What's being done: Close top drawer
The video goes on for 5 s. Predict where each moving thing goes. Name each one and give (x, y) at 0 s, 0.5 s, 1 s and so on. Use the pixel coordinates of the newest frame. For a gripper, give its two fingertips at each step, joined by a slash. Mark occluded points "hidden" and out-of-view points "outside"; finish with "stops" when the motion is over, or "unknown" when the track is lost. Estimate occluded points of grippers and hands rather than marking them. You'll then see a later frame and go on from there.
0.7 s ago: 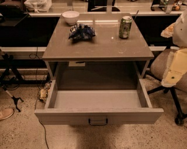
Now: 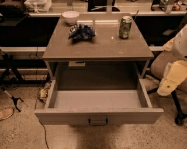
gray drawer with black handle: (97, 87) (97, 87) (97, 87) (97, 87) (97, 87) (97, 87) (97, 87) (97, 83) (97, 82) (97, 80) (97, 76)
robot gripper with yellow fingers: (161, 94)/(163, 47) (157, 104)/(158, 74) (154, 115)/(153, 100) (153, 122)/(150, 118) (151, 123)/(149, 119) (147, 126)/(144, 122) (137, 125)/(135, 120) (128, 119)/(125, 115) (124, 117)/(122, 112) (124, 114)/(122, 110) (124, 109)/(122, 105)

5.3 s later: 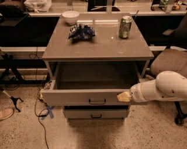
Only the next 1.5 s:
gray drawer with black handle: (97, 75) (97, 68) (97, 65) (96, 64)
robot gripper with yellow fingers: (119, 100)/(117, 96) (115, 92)/(114, 87) (110, 85)/(109, 80) (108, 81)/(106, 77)

